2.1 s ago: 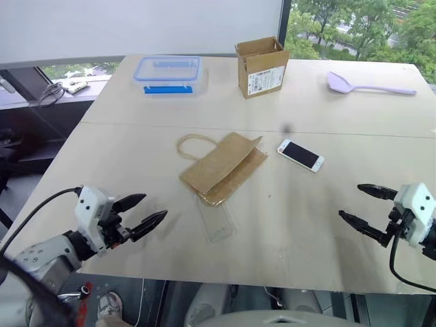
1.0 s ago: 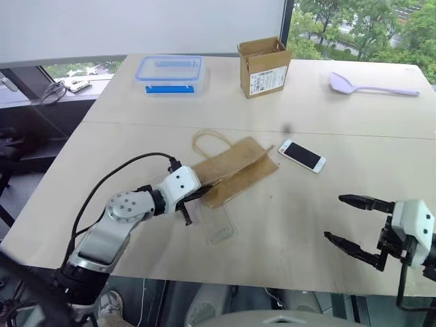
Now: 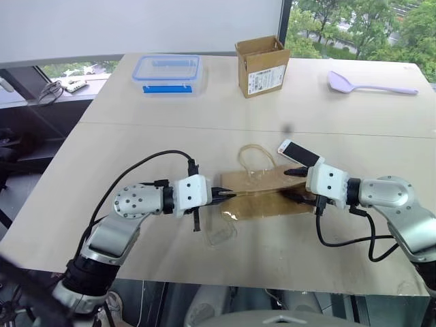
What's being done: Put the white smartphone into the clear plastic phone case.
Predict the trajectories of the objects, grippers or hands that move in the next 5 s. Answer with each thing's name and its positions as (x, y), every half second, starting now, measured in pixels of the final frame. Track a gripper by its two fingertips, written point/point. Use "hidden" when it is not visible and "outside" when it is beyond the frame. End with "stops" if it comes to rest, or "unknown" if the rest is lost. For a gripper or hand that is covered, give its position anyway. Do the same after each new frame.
brown paper bag: (267, 191) (307, 181) (359, 174) (379, 171) stops
clear plastic phone case: (215, 217) (215, 217) (215, 217) (215, 217) (213, 218) (211, 215) (229, 207) (247, 199) (261, 197) (268, 196) (268, 196)
left gripper: (234, 191)/(236, 196) (235, 176)/(240, 190) (234, 157)/(246, 184) (225, 164)/(236, 192) (217, 195)/(218, 215) (207, 226)/(205, 229) (231, 218)/(230, 220) (254, 209)/(254, 212) (269, 204)/(269, 216) (266, 197)/(269, 222) (219, 184)/(234, 213)
right gripper: (283, 172)/(280, 193) (321, 179)/(321, 191) (370, 180)/(368, 188) (379, 178)/(369, 196) (342, 185)/(334, 215) (313, 191)/(305, 230) (310, 177)/(299, 211) (307, 162)/(292, 191) (308, 160)/(293, 187) (312, 160)/(296, 185) (318, 156)/(303, 175)

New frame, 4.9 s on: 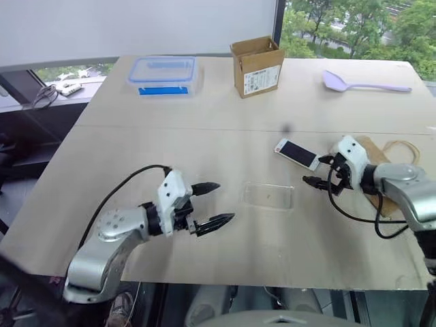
brown paper bag: (377, 171) (373, 170) (362, 164) (363, 165) (366, 166) (369, 167) (364, 166) (370, 169) (372, 168) (370, 169) (367, 171)
clear plastic phone case: (268, 196) (265, 196) (258, 195) (257, 195) (259, 195) (261, 195) (258, 195) (261, 196) stops
white smartphone: (298, 154) (294, 151) (283, 150) (282, 151) (284, 153) (285, 154) (281, 155) (283, 162) (282, 164) (280, 166) (280, 168)
left gripper: (221, 185)/(235, 215) (214, 179)/(230, 206) (212, 179)/(229, 204) (210, 178)/(228, 203) (209, 178)/(226, 202) (209, 176)/(225, 200) (206, 180)/(222, 204) (205, 181)/(222, 206) (210, 179)/(225, 204) (210, 182)/(225, 207) (211, 184)/(226, 208)
right gripper: (318, 159)/(302, 178) (317, 146)/(305, 163) (302, 144)/(293, 165) (296, 143)/(287, 165) (291, 142)/(282, 164) (288, 137)/(277, 160) (285, 146)/(277, 165) (283, 155)/(278, 171) (274, 159)/(270, 171) (280, 160)/(275, 176) (285, 162)/(279, 180)

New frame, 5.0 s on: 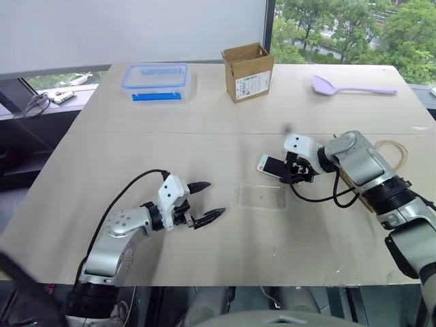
white smartphone: (280, 168) (280, 166) (274, 193) (273, 194) (272, 198) (271, 200) (272, 201) (273, 202) (275, 203) (270, 200) (261, 198)
left gripper: (211, 184)/(226, 208) (213, 183)/(228, 208) (217, 183)/(231, 208) (217, 185)/(231, 210) (219, 185)/(232, 210) (223, 187)/(233, 210) (225, 190)/(231, 206) (227, 194)/(230, 203) (229, 198)/(229, 200) (233, 200)/(233, 202) (235, 200)/(235, 202)
right gripper: (285, 162)/(279, 180) (287, 160)/(280, 180) (281, 187)/(276, 205) (281, 187)/(277, 206) (279, 190)/(277, 210) (268, 166)/(266, 196) (267, 169)/(266, 188) (266, 171)/(265, 181) (281, 178)/(281, 181) (297, 201)/(296, 204) (287, 202)/(287, 205)

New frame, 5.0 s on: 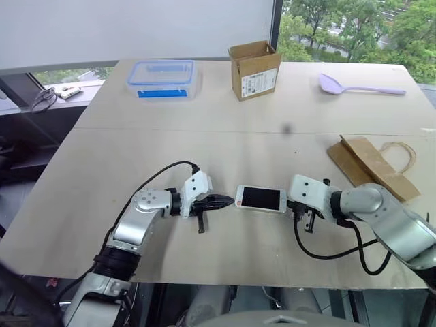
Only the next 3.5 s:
brown paper bag: (375, 172) (373, 171) (372, 170) (372, 170) (371, 172) (367, 178) stops
left gripper: (235, 200)/(235, 202) (234, 199)/(234, 202) (243, 198)/(243, 201) (253, 198)/(252, 200) (251, 198)/(250, 201) stops
right gripper: (287, 202)/(287, 205) (285, 200)/(285, 202) (283, 196)/(282, 199) (281, 192)/(280, 195) (277, 196)/(277, 198) (276, 197)/(276, 199) (277, 204)/(277, 206) (273, 198)/(273, 200)

